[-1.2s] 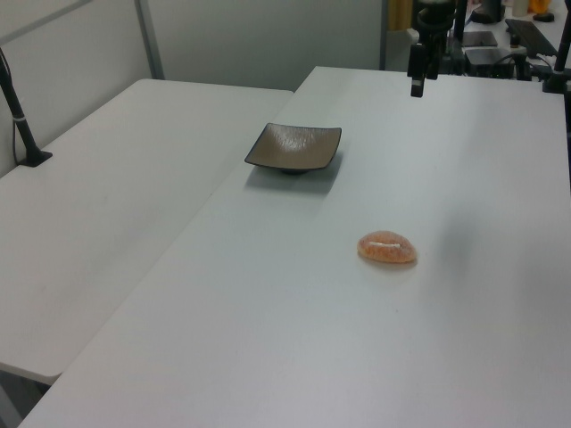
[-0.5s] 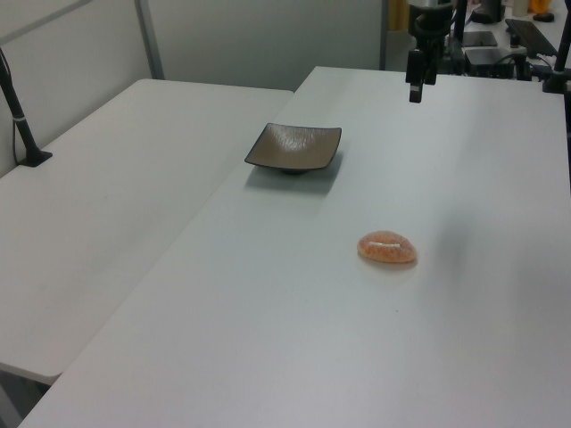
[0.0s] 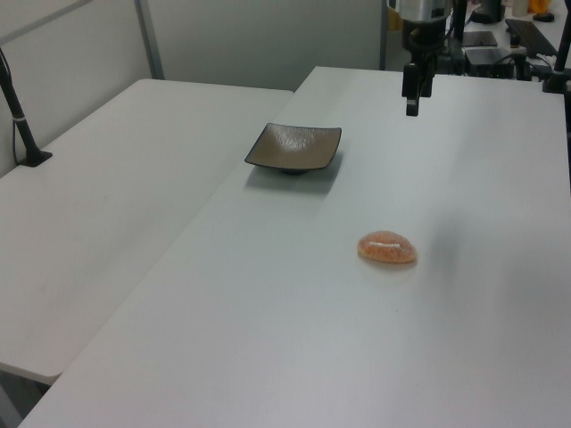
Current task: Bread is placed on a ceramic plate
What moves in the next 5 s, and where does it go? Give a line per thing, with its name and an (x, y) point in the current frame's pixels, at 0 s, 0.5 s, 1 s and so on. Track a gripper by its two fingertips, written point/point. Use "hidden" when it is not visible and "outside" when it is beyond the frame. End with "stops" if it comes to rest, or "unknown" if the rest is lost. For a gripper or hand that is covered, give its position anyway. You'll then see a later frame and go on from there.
bread roll: (387, 247) (387, 247) (387, 247) (387, 247) (387, 248) (384, 246) (364, 218) (330, 161) (311, 133) (306, 127) (302, 134)
gripper: (425, 98)/(412, 115) (407, 129)/(393, 148) (394, 183)/(383, 204) (389, 223)/(379, 249) (390, 235)/(380, 260) (387, 243)/(381, 256) (368, 220)/(361, 231) (331, 150)/(320, 157) (313, 129)/(301, 133) (310, 118)/(297, 120) (306, 132)/(292, 134)

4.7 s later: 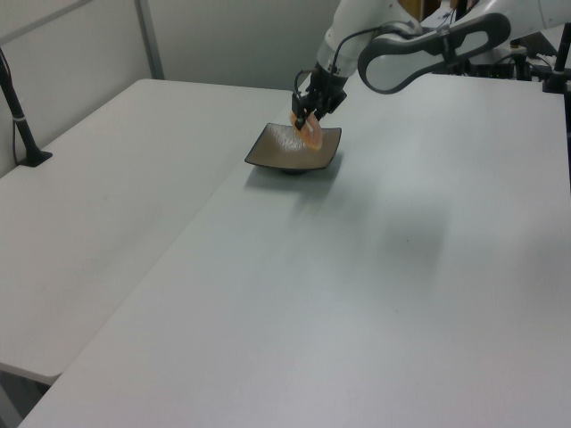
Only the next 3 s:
bread roll: (307, 129) (298, 138) (297, 142) (293, 152) stops
gripper: (312, 125)/(299, 127) (304, 134)/(289, 136) (308, 131)/(285, 133) (311, 129)/(283, 131) (324, 124)/(295, 131) (344, 122)/(318, 134) (391, 109)/(374, 127)

